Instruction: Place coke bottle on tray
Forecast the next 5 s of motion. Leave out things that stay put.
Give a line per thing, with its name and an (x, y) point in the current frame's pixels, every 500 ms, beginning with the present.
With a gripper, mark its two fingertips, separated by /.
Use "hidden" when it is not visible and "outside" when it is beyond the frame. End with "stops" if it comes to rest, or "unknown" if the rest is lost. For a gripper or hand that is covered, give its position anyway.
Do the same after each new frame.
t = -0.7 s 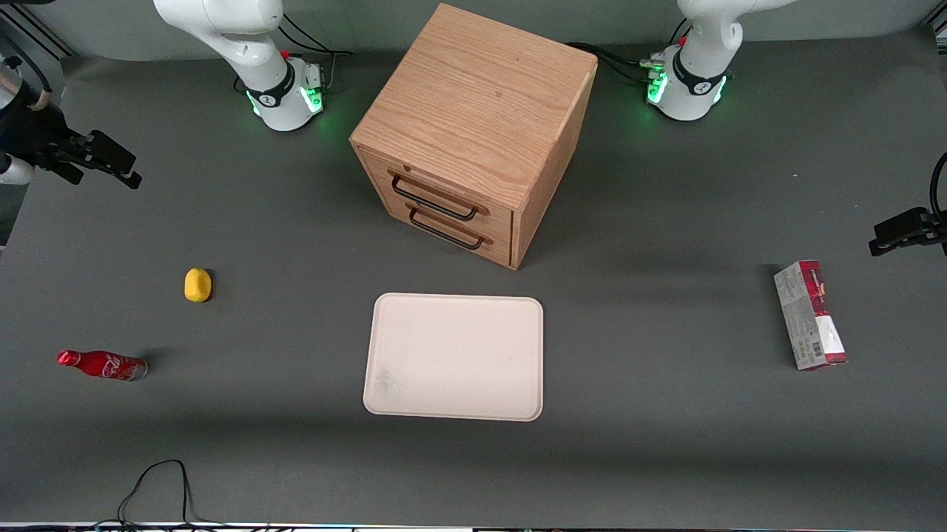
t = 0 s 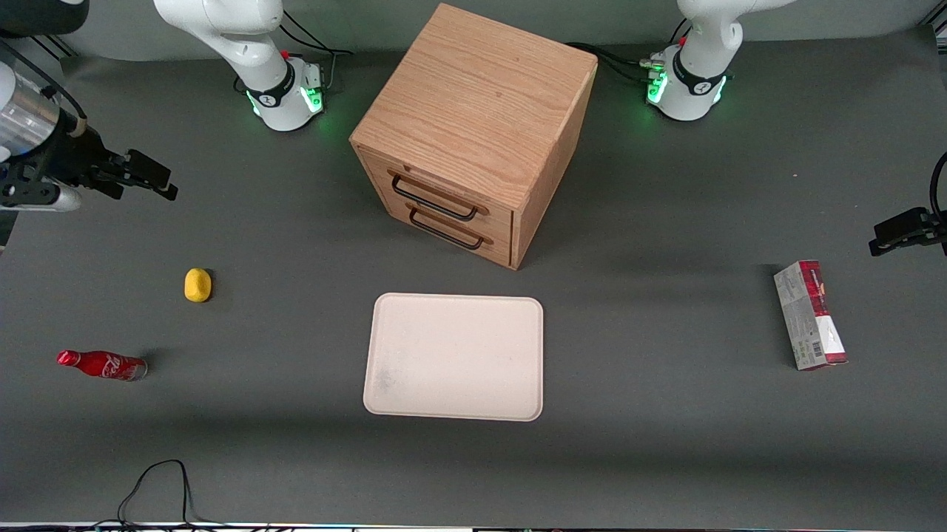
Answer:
red coke bottle: (108, 365) (108, 365) (108, 365) (108, 365) (108, 365) (107, 365) (107, 372) (101, 334) (205, 315) (314, 350) (378, 375)
gripper: (124, 195)/(174, 196) (67, 260)/(118, 266) (29, 316)/(80, 317) (40, 354)/(86, 353) (48, 363)/(91, 361) (68, 364)/(84, 363) (69, 368)/(84, 368) (43, 337)/(62, 335) (163, 304)/(182, 304) (304, 341)/(321, 343) (357, 369)/(372, 371)

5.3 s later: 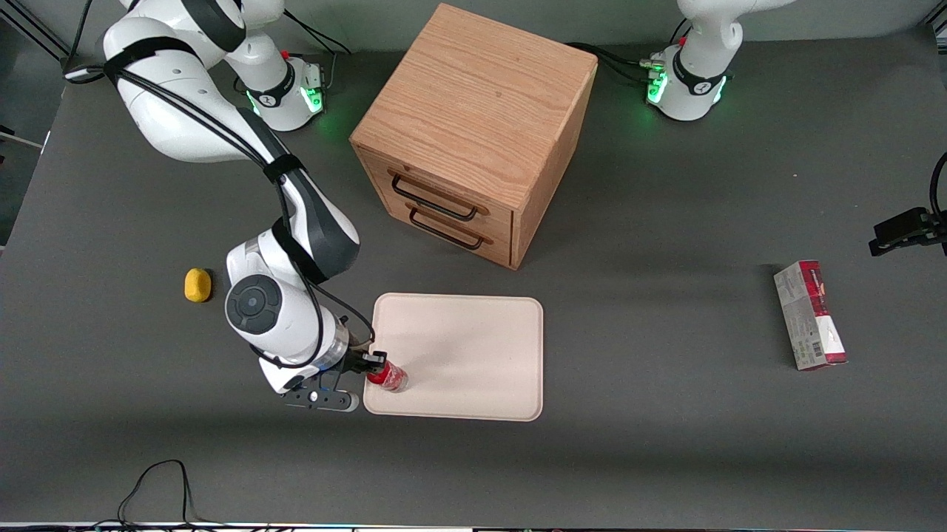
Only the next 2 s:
gripper: (361, 369)/(376, 370) (346, 372)/(384, 375) (270, 350)/(320, 354) (143, 281)/(196, 278) (120, 211)/(174, 210)

